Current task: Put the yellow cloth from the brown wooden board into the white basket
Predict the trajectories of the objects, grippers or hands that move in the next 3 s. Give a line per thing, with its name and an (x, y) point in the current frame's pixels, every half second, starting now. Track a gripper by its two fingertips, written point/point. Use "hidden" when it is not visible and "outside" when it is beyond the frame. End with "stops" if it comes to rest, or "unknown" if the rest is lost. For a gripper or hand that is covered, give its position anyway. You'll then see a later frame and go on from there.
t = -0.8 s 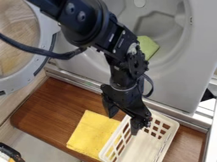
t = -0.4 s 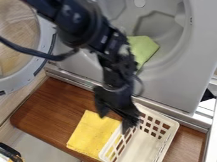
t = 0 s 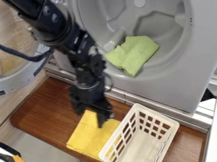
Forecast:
yellow cloth: (96, 136) (96, 136) (97, 136) (91, 138) (108, 129) (133, 131) (145, 137)
black robot gripper: (78, 115)/(100, 128) (80, 128)/(101, 139) (86, 133)/(101, 141) (84, 133)/(91, 137) (105, 123)/(112, 127) (130, 123)/(138, 128) (141, 128)/(150, 133)

